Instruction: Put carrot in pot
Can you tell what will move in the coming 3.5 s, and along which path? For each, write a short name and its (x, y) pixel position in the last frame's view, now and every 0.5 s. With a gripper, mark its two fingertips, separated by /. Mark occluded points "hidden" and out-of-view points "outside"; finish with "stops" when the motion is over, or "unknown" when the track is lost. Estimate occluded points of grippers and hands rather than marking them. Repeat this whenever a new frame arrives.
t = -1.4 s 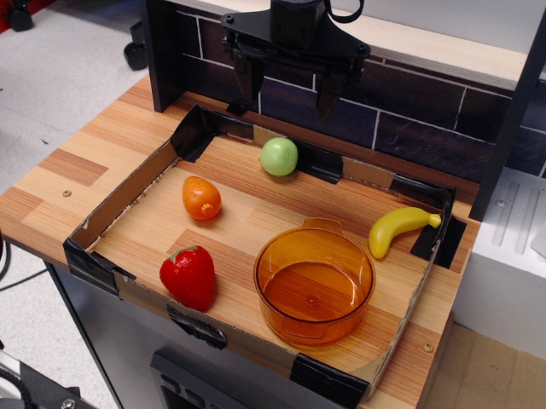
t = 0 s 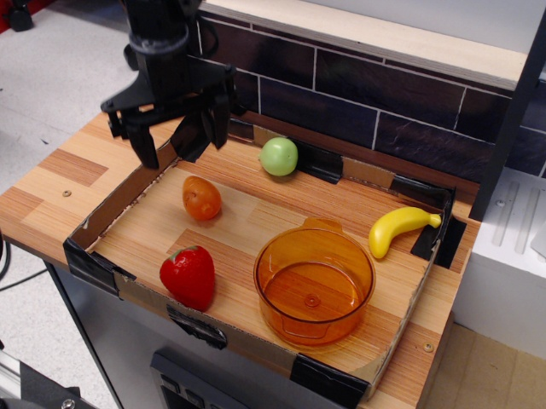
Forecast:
orange toy carrot: (201, 199) (201, 199) (201, 199) (208, 179) (238, 178) (281, 227) (314, 280) (332, 296)
black robot gripper: (151, 169)/(219, 148) (163, 201)/(228, 181) (175, 224)/(233, 208) (187, 210)/(239, 196) (213, 209)/(270, 198) (235, 237)/(303, 229) (240, 255)/(321, 246) (238, 204)/(326, 190)

